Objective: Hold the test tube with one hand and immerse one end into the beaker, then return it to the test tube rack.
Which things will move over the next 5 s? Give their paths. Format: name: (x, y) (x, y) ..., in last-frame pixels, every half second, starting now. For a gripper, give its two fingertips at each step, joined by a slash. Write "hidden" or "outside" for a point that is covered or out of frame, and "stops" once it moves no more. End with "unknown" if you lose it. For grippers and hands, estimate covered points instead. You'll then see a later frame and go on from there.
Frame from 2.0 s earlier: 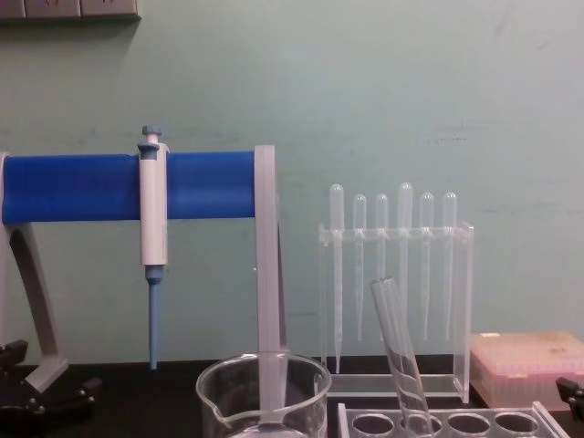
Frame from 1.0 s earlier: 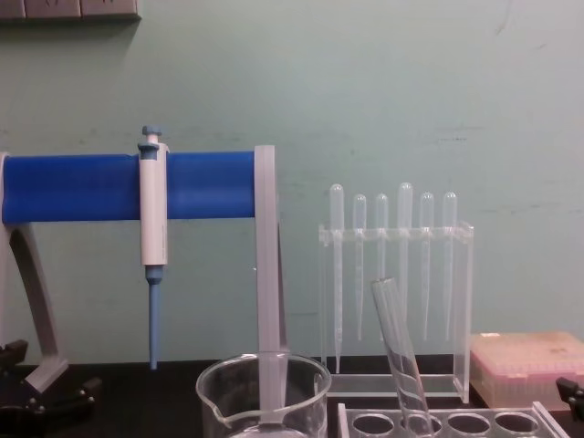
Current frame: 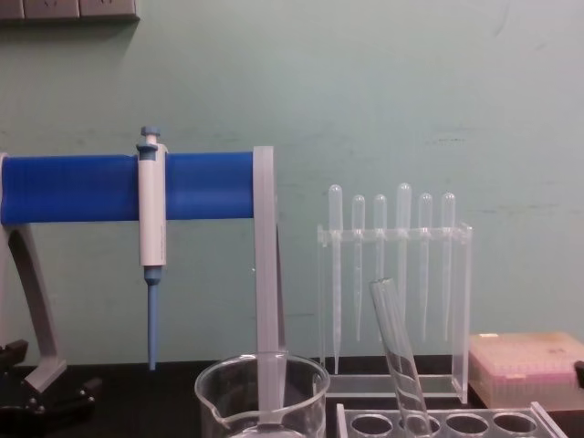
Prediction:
glass test tube: (409, 394) (409, 394) (409, 394) (411, 392) (422, 361) (423, 257) (361, 224) (306, 211) stops
robot's right gripper: outside (438, 389)/(490, 336) (360, 364)/(411, 320) (361, 364)/(391, 341) (380, 337)/(394, 328) (393, 208)/(409, 203) (312, 180)/(329, 176) (268, 169)/(285, 164) stops

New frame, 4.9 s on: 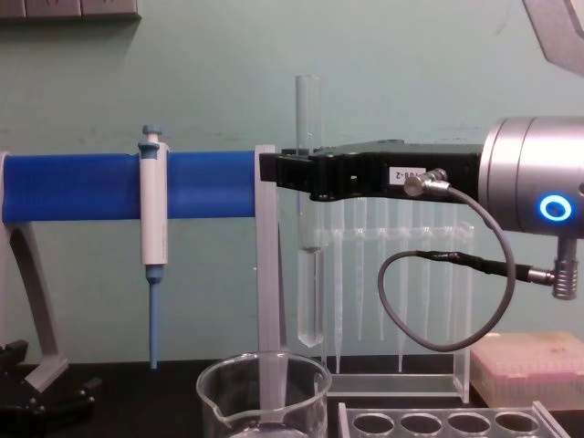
glass test tube: (309, 212) (309, 212) (309, 212) (309, 212) (309, 212) (309, 212) (309, 212) (293, 212) (266, 298) (262, 357) (262, 365)
robot's right gripper: (270, 169)/(287, 164) (270, 169)/(287, 164) (270, 169)/(287, 164) (270, 169)/(287, 164) (270, 169)/(287, 164) (270, 169)/(287, 164) (270, 169)/(287, 164) (251, 170)/(268, 165) (219, 253)/(236, 246) (222, 334)/(239, 324) (222, 330)/(239, 320)

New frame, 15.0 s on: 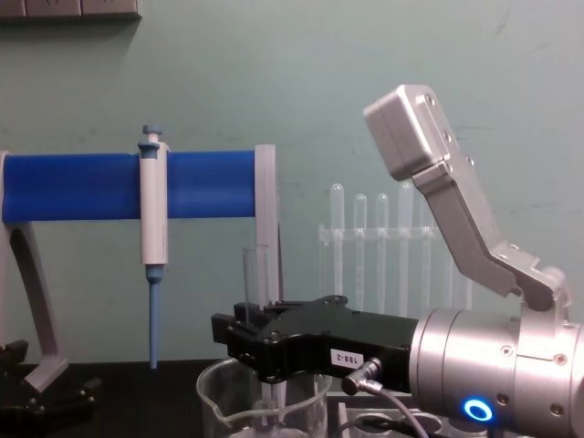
glass test tube: (262, 362) (262, 362) (262, 362) (263, 356) (275, 299) (322, 178) (364, 240) (406, 302) (416, 357) (406, 394) (424, 395)
robot's right gripper: (222, 328)/(239, 318) (222, 328)/(239, 318) (222, 328)/(239, 318) (222, 328)/(239, 318) (222, 265)/(240, 257) (299, 115)/(318, 111) (382, 230)/(399, 223) (384, 273)/(400, 265) (372, 323)/(388, 313) (365, 371)/(385, 355) (446, 424)/(498, 385)

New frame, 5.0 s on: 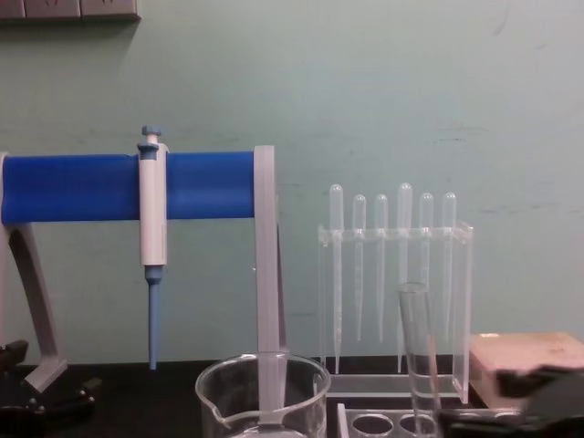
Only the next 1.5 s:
glass test tube: (424, 395) (416, 398) (411, 400) (411, 400)
robot's right gripper: (446, 424)/(498, 385) (574, 367)/outside outside outside

